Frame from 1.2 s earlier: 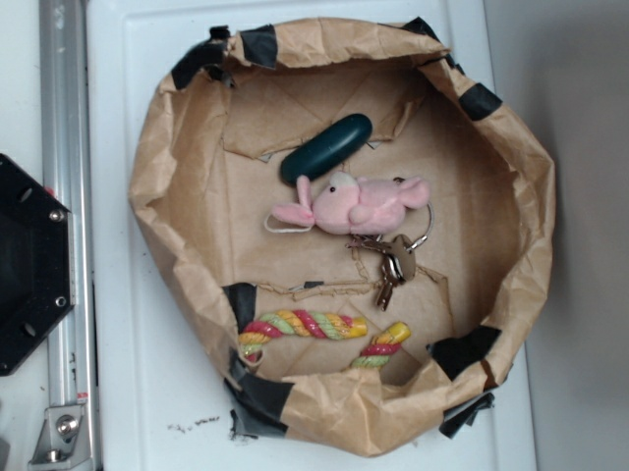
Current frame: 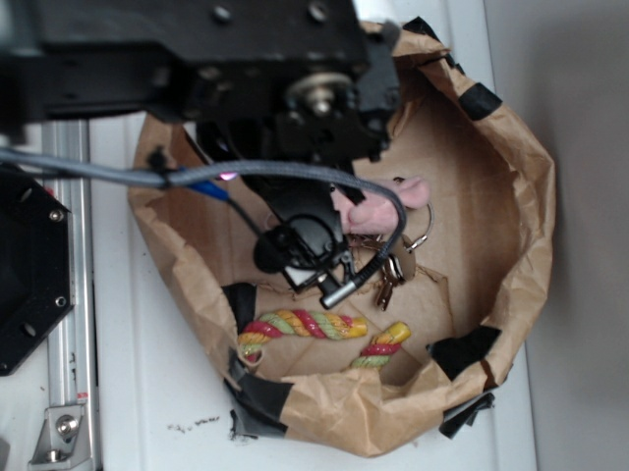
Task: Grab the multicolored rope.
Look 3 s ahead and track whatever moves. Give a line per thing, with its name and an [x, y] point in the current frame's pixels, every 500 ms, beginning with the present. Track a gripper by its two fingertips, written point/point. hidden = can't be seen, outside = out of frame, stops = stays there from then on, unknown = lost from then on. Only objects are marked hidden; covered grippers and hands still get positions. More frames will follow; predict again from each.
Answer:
robot's right gripper: [239, 174]/[301, 266] [235, 293]/[275, 380] [252, 315]/[283, 399] [276, 270]/[305, 353] [284, 272]/[305, 329] [294, 275]/[306, 312] [312, 250]/[322, 292]

